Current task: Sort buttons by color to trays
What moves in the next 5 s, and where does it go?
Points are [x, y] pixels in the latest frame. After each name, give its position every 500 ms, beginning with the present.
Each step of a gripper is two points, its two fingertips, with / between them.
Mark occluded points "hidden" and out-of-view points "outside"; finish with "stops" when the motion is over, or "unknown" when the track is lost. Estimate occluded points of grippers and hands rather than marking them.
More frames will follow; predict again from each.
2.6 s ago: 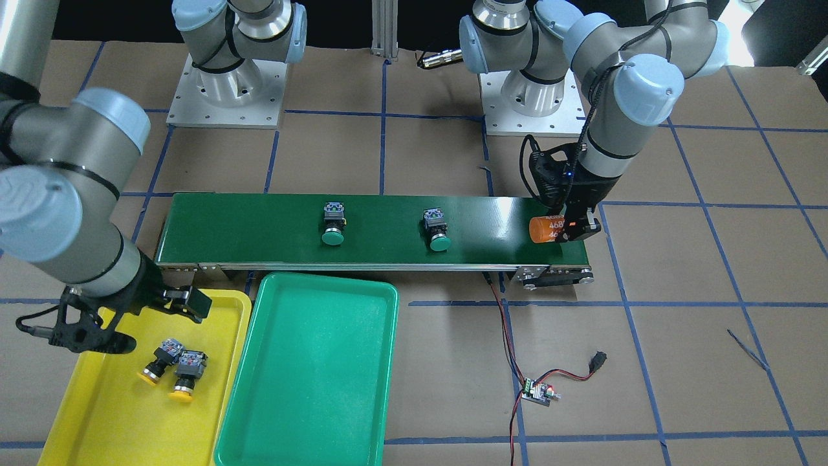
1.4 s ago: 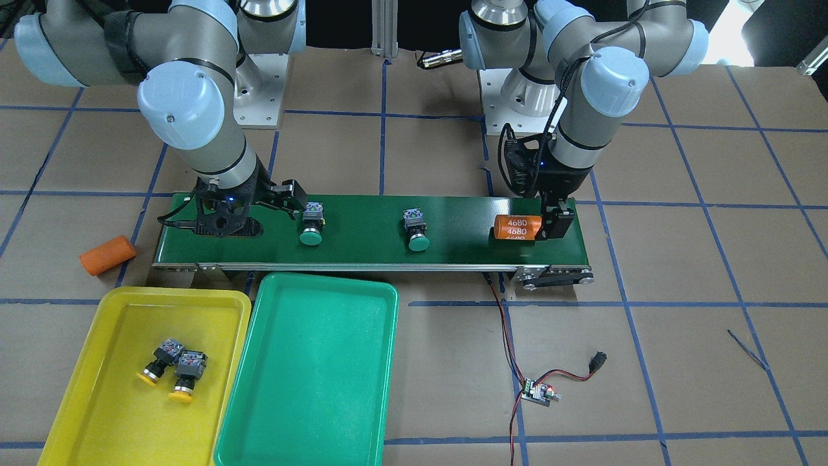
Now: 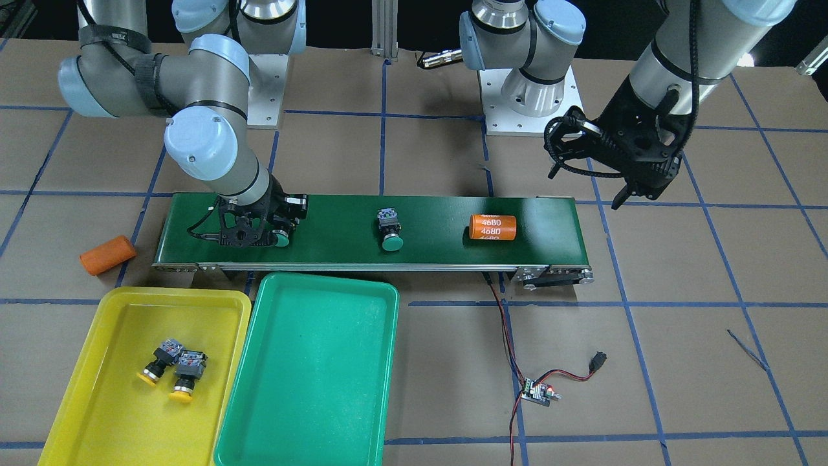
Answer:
green push button: [281, 227] [268, 248] [267, 296] [274, 351] stops
green push button: [389, 229] [383, 229] [373, 229] [361, 229] [351, 229] [341, 229] [333, 229] [325, 229] [315, 230] [305, 230] hidden
orange cylinder marked 4680: [493, 228] [487, 228] [478, 228] [465, 228] [456, 227] [446, 227] [438, 227] [430, 227] [420, 227] [409, 227] [402, 227]
robot's left gripper: [610, 204]/[553, 176] [607, 172]/[549, 162] [626, 161]/[567, 161] [632, 154]/[571, 154] [638, 146]/[577, 146] [641, 149]/[579, 149] stops
robot's right gripper: [296, 219]/[276, 219] [278, 264]/[255, 263] [283, 329]/[260, 328] [293, 331]/[249, 329] [285, 249]/[229, 248] [293, 186]/[242, 185] [319, 186]/[269, 189] [334, 201]/[286, 205] [335, 212]/[288, 216] [324, 226]/[293, 228] [305, 241]/[282, 241]

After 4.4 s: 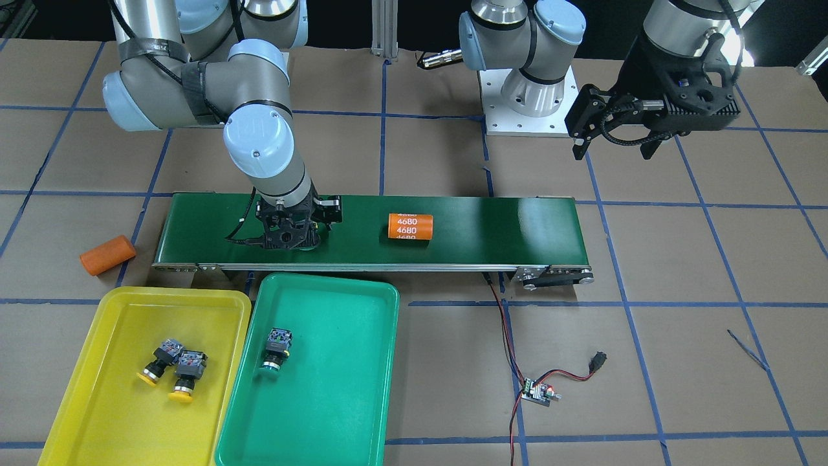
green push button: [305, 230] hidden hidden hidden hidden [338, 334] stops
orange cylinder marked 4680: [410, 227] [403, 227] [396, 227] [388, 227] [380, 227] [371, 226] [359, 226] [348, 226] [337, 225] [329, 225] [320, 225]
robot's right gripper: [330, 224]/[291, 226] [307, 234]/[284, 235] [299, 287]/[273, 288] [314, 329]/[275, 331] [302, 296]/[243, 297] [257, 184]/[193, 183] [269, 146]/[207, 146] [241, 154]/[180, 150] [230, 147]/[168, 141] stops

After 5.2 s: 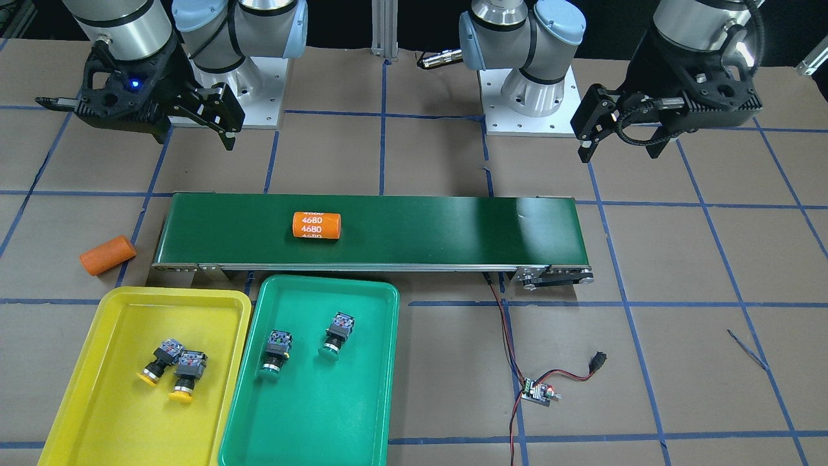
orange cylinder marked 4680: [316, 225] [306, 225] [296, 225] [287, 225] [278, 225] [268, 225] [259, 224] [250, 224] [243, 224] [234, 224] [226, 224]
robot's right gripper: [229, 146]/[168, 140] [225, 147]/[164, 140] [223, 147]/[162, 139] [224, 146]/[163, 139] [228, 143]/[168, 135] [228, 142]/[168, 135] [225, 142]/[164, 135] [213, 148]/[147, 141] [216, 154]/[152, 147] stops

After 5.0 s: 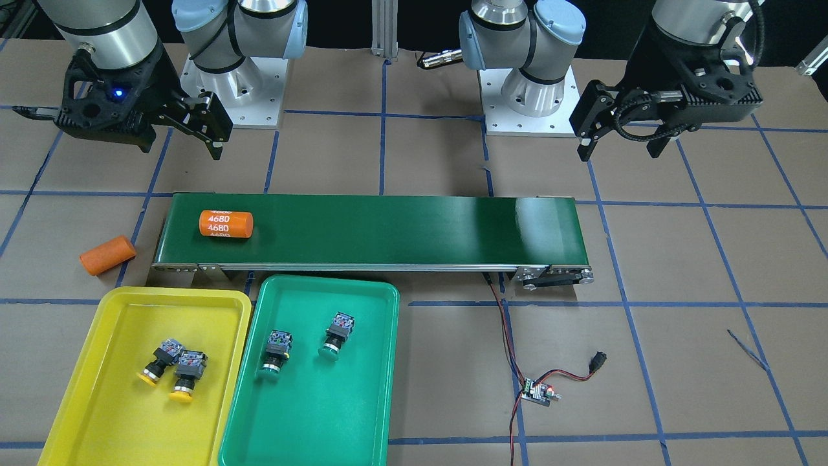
orange cylinder marked 4680: [226, 224] [217, 224] [207, 224] [198, 223] [189, 223] [178, 223] [167, 223] [155, 220] [142, 217] [129, 214] [123, 221]

